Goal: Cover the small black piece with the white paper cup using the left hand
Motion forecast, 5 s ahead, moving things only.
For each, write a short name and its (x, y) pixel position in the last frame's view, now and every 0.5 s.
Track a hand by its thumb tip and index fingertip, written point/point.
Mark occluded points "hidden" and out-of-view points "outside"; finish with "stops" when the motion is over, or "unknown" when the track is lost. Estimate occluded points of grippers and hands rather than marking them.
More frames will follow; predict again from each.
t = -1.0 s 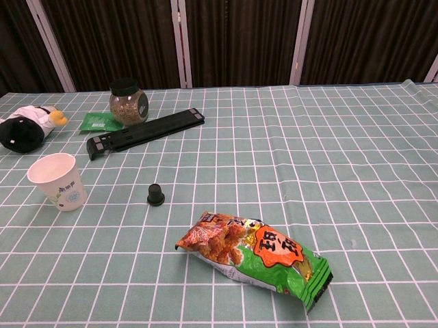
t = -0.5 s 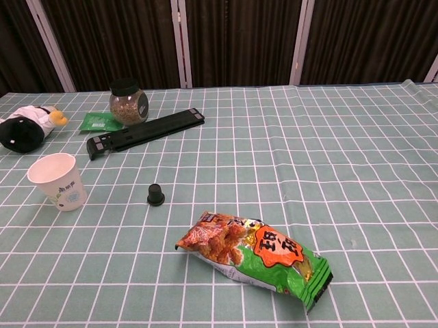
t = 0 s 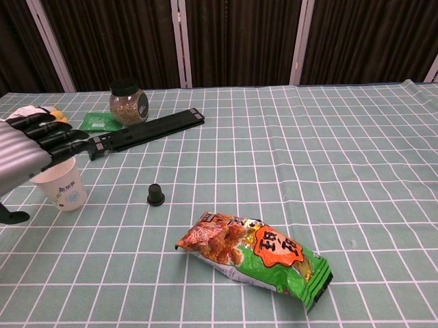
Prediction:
white paper cup with floral print: (59, 182) (59, 182) (53, 174) (48, 155) (47, 167) (72, 163) (79, 161) (78, 163) (76, 165) (81, 158) (95, 133)
silver and black robot hand: (28, 217)/(91, 144) (49, 204)/(103, 160) (46, 188)/(60, 163) (48, 164)/(39, 140) (43, 170)/(36, 144) (43, 182)/(59, 117) (59, 180)/(104, 115) (70, 179)/(119, 131) (71, 186)/(106, 151) (80, 173)/(98, 148) (97, 134)/(98, 109)

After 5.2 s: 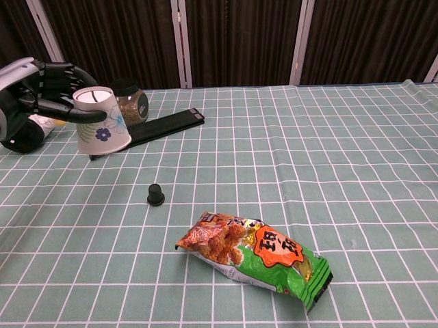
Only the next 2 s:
white paper cup with floral print: (101, 122) (145, 154) (149, 168) (151, 186) (151, 186)
silver and black robot hand: (105, 116)/(98, 91) (149, 146)/(139, 123) (153, 162)/(145, 138) (146, 167)/(133, 120) (47, 139)/(49, 51)

